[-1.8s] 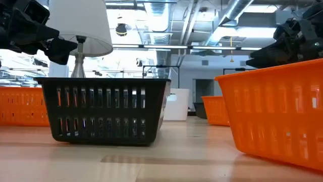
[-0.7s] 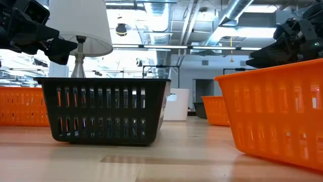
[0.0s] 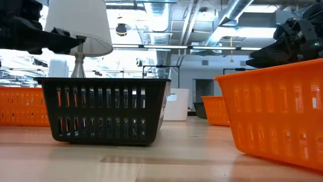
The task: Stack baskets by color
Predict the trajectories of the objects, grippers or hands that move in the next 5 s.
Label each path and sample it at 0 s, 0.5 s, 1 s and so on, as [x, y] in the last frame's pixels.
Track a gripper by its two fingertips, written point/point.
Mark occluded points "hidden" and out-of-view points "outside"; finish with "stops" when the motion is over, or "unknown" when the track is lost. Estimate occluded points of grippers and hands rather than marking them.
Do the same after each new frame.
robot's left gripper: [79, 42]/[64, 40] [78, 42]/[61, 37] [86, 54]/[86, 36] [86, 58]/[88, 41] [87, 31]/[84, 13] [87, 3]/outside [86, 13]/outside stops
robot's right gripper: [250, 59]/[246, 66] [250, 59]/[246, 66] [250, 55]/[246, 63] [251, 52]/[247, 63] [246, 33]/[243, 46] [229, 27]/[231, 37] [238, 81]/[243, 85] [244, 100]/[247, 101] [234, 113]/[241, 113] [212, 81]/[220, 85] [147, 24]/[153, 36]

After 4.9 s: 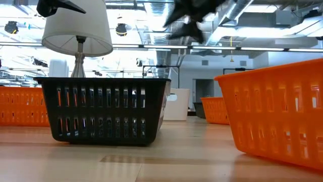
black slotted basket: [103, 111] [103, 111] [103, 111] [106, 107] [111, 100] [116, 93] [130, 99] [147, 109] [150, 111] stops
orange slotted basket: [32, 107] [32, 107] [32, 107] [31, 101] [29, 92] [27, 83] [30, 92] [35, 105] [36, 108] [62, 108] [88, 109]
robot's left gripper: [86, 13]/outside [86, 13]/outside [86, 14]/outside [87, 15]/[95, 0] [87, 15]/[95, 0] [87, 15]/[95, 0] [87, 15]/[95, 1] [66, 49]/[78, 38] [33, 82]/[46, 73] [45, 96]/[59, 82] [101, 63]/[113, 46]
robot's right gripper: [160, 27]/[166, 39] [108, 44]/[113, 50] [91, 78]/[92, 77] [78, 82]/[78, 78] [79, 82]/[76, 77] [86, 104]/[81, 98] [89, 88]/[87, 84] [159, 26]/[156, 32] outside outside [176, 8]/[177, 16]

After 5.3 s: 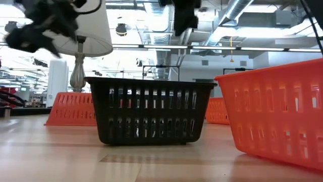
orange slotted basket: [91, 109] [91, 109] [91, 109] [95, 105] [102, 100] [109, 94] [116, 75] [131, 51] [130, 81] [125, 107] [125, 107]
robot's left gripper: [61, 57]/[76, 44] [53, 68]/[54, 68] [46, 96]/[46, 96] [57, 103]/[57, 103] [74, 108]/[74, 108] [78, 102]/[78, 102] [94, 74]/[94, 74] [108, 67]/[108, 67] [126, 63]/[126, 63] [104, 37]/[104, 37] [85, 7]/outside
robot's right gripper: [178, 32]/[180, 38] [157, 73]/[162, 79] [153, 83]/[154, 84] [142, 101]/[142, 102] [141, 105]/[141, 105] [139, 109]/[140, 109] [139, 80]/[140, 80] [148, 43]/[149, 44] [154, 7]/[154, 8] [150, 41]/[155, 46] [133, 77]/[147, 85]

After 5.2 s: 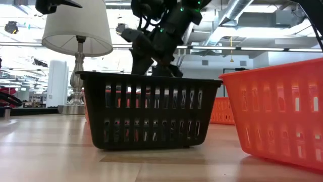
black slotted basket: [149, 110] [149, 110] [155, 110] stops
orange slotted basket: [125, 107] [125, 107] [116, 100] [164, 30] [217, 40] [244, 82] [255, 93] [250, 103] [247, 106] stops
orange slotted basket: [235, 111] [235, 111] [235, 111] [235, 111] [235, 111] [235, 111] [236, 110] [243, 110] [245, 111] stops
orange slotted basket: [284, 113] [284, 113] [291, 113] stops
robot's left gripper: [83, 8]/outside [83, 9]/outside [82, 11]/outside [82, 11]/outside [82, 13]/outside [78, 18]/[87, 2] stops
robot's right gripper: [131, 86]/[146, 94] [136, 100]/[150, 106] [132, 93]/[133, 93] [173, 25]/[173, 26] [233, 31]/[233, 32] [245, 78]/[246, 79] [247, 89]/[248, 90] [248, 101]/[250, 104] [232, 66]/[237, 74] [264, 6]/[265, 28] [319, 27]/[317, 52]

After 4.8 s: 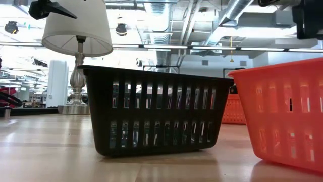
orange slotted basket: [291, 113] [291, 113] [285, 105] [270, 83] [255, 62] [249, 62] [249, 76] [248, 91] [251, 99] [251, 105] [251, 105]
robot's left gripper: [78, 18]/[86, 2] [77, 19]/[85, 3] [77, 17]/[84, 1] [77, 18]/[84, 1] [76, 18]/[84, 1] [72, 23]/[80, 7] stops
robot's right gripper: outside/[312, 33] outside/[318, 67] outside outside [258, 33]/[258, 33] [230, 57]/[230, 58] [234, 75]/[234, 75] [235, 84]/[235, 84] [237, 86]/[237, 88] [231, 52]/[232, 59] [319, 14]/[310, 31]

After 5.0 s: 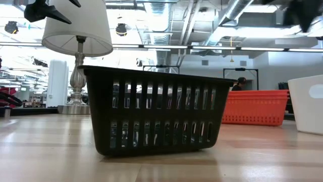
white plastic bin: [314, 105] [314, 105] [315, 105] [309, 89] [302, 69] [233, 5] [187, 24] [168, 57] [165, 77] [166, 83] [164, 80]
robot's left gripper: [72, 24]/[81, 9] [72, 24]/[81, 9] [71, 24]/[80, 10] [70, 25]/[79, 10] [69, 26]/[78, 11] [69, 25]/[76, 10] [70, 26]/[78, 13] [70, 27]/[80, 15] stops
robot's right gripper: [319, 14]/[310, 31] outside outside outside outside outside [189, 25]/[189, 25] [186, 69]/[186, 69] [184, 83]/[184, 83] [184, 89]/[184, 89] [182, 89]/[181, 89]

